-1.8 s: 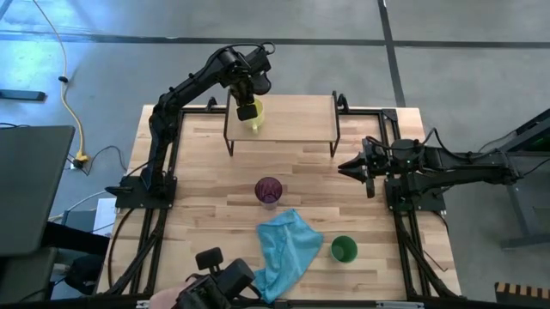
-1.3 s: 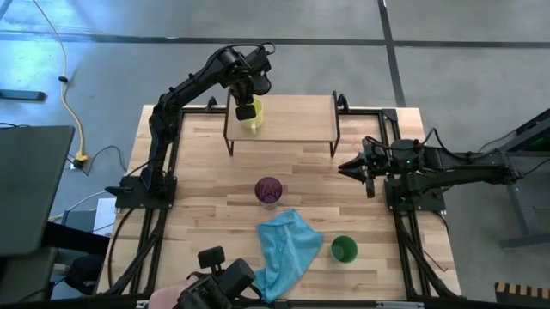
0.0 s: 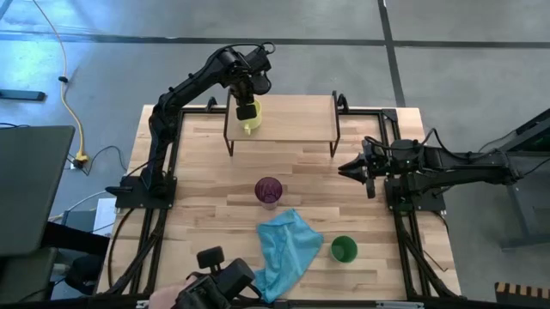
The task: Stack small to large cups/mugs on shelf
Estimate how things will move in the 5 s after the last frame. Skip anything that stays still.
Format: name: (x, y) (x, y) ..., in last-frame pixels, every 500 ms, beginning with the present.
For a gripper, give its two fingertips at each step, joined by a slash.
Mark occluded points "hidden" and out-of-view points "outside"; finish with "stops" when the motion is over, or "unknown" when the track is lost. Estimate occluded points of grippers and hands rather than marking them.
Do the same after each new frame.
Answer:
robot's left gripper: (247, 99)/(248, 101) (247, 98)/(248, 102) (247, 94)/(249, 99) (245, 92)/(246, 98) (244, 94)/(246, 99) (255, 119)/(255, 126) (257, 138)/(256, 146) (250, 146)/(249, 153) (236, 131)/(238, 138) (251, 142)/(252, 149) (249, 151)/(250, 157)

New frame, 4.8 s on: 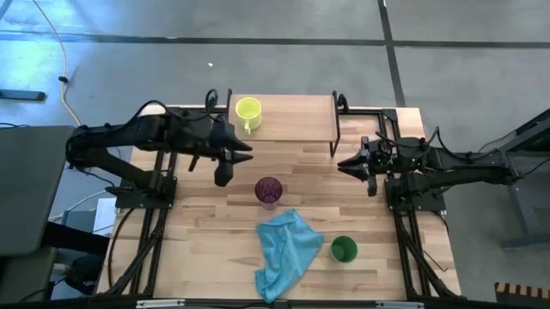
robot's left gripper: (253, 149)/(254, 156) (244, 158)/(245, 164) (240, 164)/(240, 169) (234, 167)/(234, 172) (233, 182)/(233, 187) (227, 180)/(227, 186) (222, 178)/(221, 183) stops
robot's right gripper: (337, 169)/(337, 165) (337, 170)/(337, 167) (337, 169)/(337, 167) (337, 169)/(337, 167) (339, 176)/(338, 173) (346, 198)/(344, 195) (350, 209)/(348, 206) (352, 227)/(351, 224) (350, 237)/(349, 235) (345, 233)/(345, 230) (347, 241)/(346, 238)

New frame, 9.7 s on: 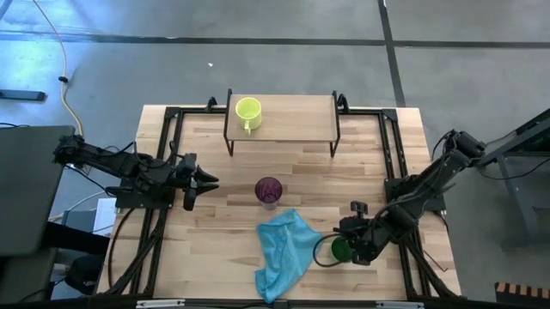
green plastic cup: (344, 250) (344, 250) (343, 250) (343, 249) (341, 243) (336, 229) (330, 211) (324, 193) (321, 170) (316, 146) (305, 128)
robot's right gripper: (342, 240)/(342, 233) (341, 240)/(342, 234) (343, 237)/(343, 236) (344, 235)/(344, 235) (343, 230)/(343, 230) (338, 221)/(338, 221) (332, 204)/(332, 204) (327, 181)/(327, 181) (325, 157)/(325, 157) (325, 134)/(325, 134) (310, 110)/(310, 110)

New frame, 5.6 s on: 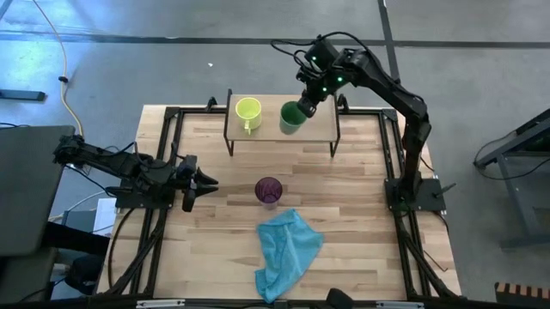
robot's right gripper: (299, 104)/(299, 104) (296, 96)/(296, 96) (293, 100)/(293, 100) (296, 99)/(296, 99) (296, 98)/(296, 98) (296, 98)/(296, 98) (295, 99)/(296, 98) (295, 99)/(297, 97) (301, 94)/(303, 92) (313, 118)/(315, 115) (306, 144)/(308, 141)

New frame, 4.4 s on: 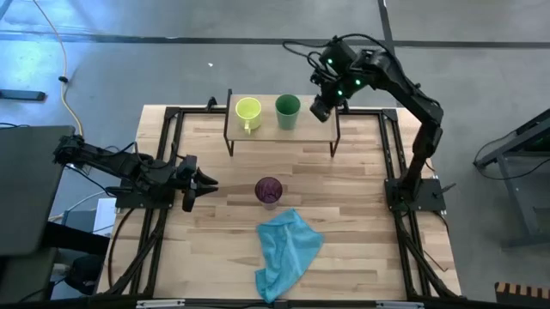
robot's right gripper: (310, 111)/(312, 108) (310, 140)/(312, 137) (286, 162)/(286, 158) (272, 172)/(271, 168) (270, 180)/(270, 176) stops

